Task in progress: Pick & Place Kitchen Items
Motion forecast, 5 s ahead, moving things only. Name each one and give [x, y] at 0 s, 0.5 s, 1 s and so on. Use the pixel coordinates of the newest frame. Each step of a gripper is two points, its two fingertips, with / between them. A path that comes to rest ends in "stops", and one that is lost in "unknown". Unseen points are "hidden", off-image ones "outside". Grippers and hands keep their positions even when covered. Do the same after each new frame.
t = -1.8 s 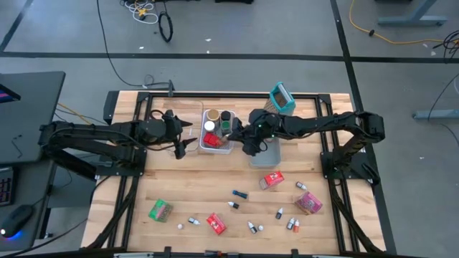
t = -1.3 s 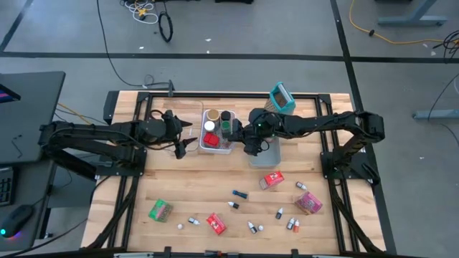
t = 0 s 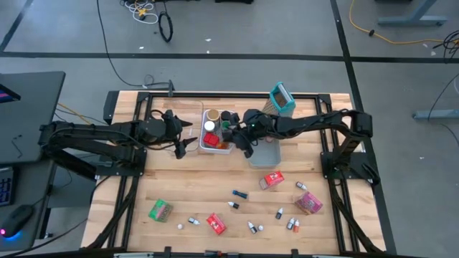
robot's right gripper: [224, 140]/[224, 140] [224, 139]/[224, 136] [225, 153]/[224, 147] [239, 168]/[237, 161] [253, 181]/[250, 170] [272, 186]/[270, 174] [271, 183]/[269, 172] [280, 179]/[278, 168] stops

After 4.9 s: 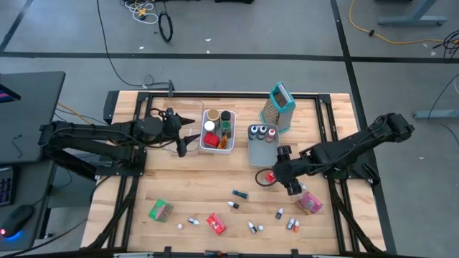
red and clear box: [270, 178] [254, 178] [235, 171] [220, 159] [218, 152] [217, 150] [215, 147] [201, 131] [192, 121] [189, 113] [184, 113]
robot's left gripper: [195, 121]/[200, 134] [196, 120]/[201, 133] [203, 129]/[203, 143] [215, 137]/[215, 151] [222, 143]/[221, 157] [223, 144]/[223, 156] [222, 147]/[223, 154] [207, 129]/[208, 136] [189, 116]/[193, 122] [191, 107]/[196, 112] [178, 108]/[184, 110]
robot's right gripper: [278, 180]/[275, 167] [271, 181]/[270, 174] [246, 168]/[246, 161] [229, 160]/[229, 153] [228, 156]/[229, 150] [228, 156]/[228, 149] [228, 158]/[229, 148] [236, 156]/[238, 144] stops

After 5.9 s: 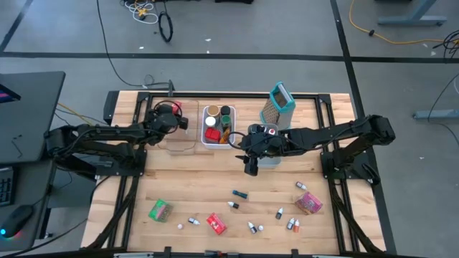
robot's left gripper: [172, 108]/[179, 109] [169, 104]/[180, 108] [187, 97]/[196, 106] [198, 121]/[202, 134] [182, 151]/[187, 160] [169, 183]/[175, 189] [161, 196]/[168, 202] [158, 200]/[165, 206] [159, 199]/[165, 206] [169, 192]/[172, 200] [174, 183]/[180, 194]

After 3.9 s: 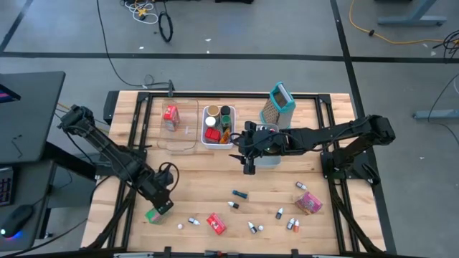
green and clear box: [156, 215] [156, 215] [156, 215] [156, 214] [156, 214] hidden hidden hidden [161, 129] [162, 133] [163, 136]
robot's left gripper: [160, 199]/[165, 206] [166, 194]/[169, 202] [173, 184]/[178, 194] [164, 198]/[170, 209] [159, 201]/[165, 212] [156, 205]/[161, 217] [161, 206]/[162, 207] [168, 162]/[168, 162] [158, 130]/[159, 131] [166, 132]/[166, 132] [161, 133]/[163, 133]

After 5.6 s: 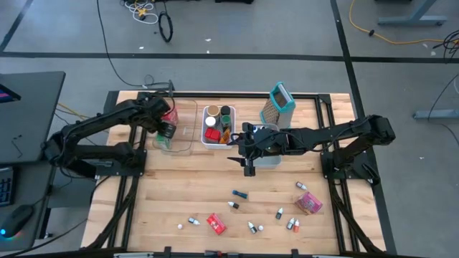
red box: [216, 224] [216, 224] [216, 224] [216, 224] [216, 224] [216, 224] [216, 224] [207, 196] [192, 149] [187, 126] [184, 113]
robot's left gripper: [160, 129]/[166, 131] [162, 114]/[168, 118] [188, 123]/[190, 130] [202, 146]/[201, 155] [219, 188]/[215, 194] [222, 213]/[218, 218] [221, 220]/[218, 224] [219, 212]/[219, 212] [198, 149]/[198, 149] [175, 112]/[175, 113] [184, 110]/[184, 111]
robot's right gripper: [228, 158]/[227, 145] [228, 158]/[228, 145] [228, 158]/[228, 145] [232, 160]/[233, 148] [242, 171]/[244, 159] [249, 185]/[250, 172] [247, 186]/[248, 173] [246, 186]/[247, 173] stops

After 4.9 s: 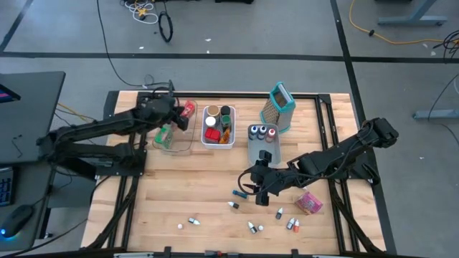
robot's left gripper: [184, 108]/[184, 108] [181, 112]/[182, 112] [178, 112]/[181, 113] [179, 107]/[184, 110] [176, 100]/[180, 104] [178, 114]/[179, 121] [182, 123]/[182, 131] [184, 120]/[184, 128] stops
robot's right gripper: [243, 185]/[245, 172] [243, 184]/[245, 172] [243, 185]/[245, 172] [244, 184]/[245, 172] [242, 183]/[242, 169] [239, 185]/[238, 172] [246, 182]/[249, 170] [295, 189]/[302, 181] [311, 201]/[319, 193] [311, 204]/[316, 199] [311, 203]/[311, 202]

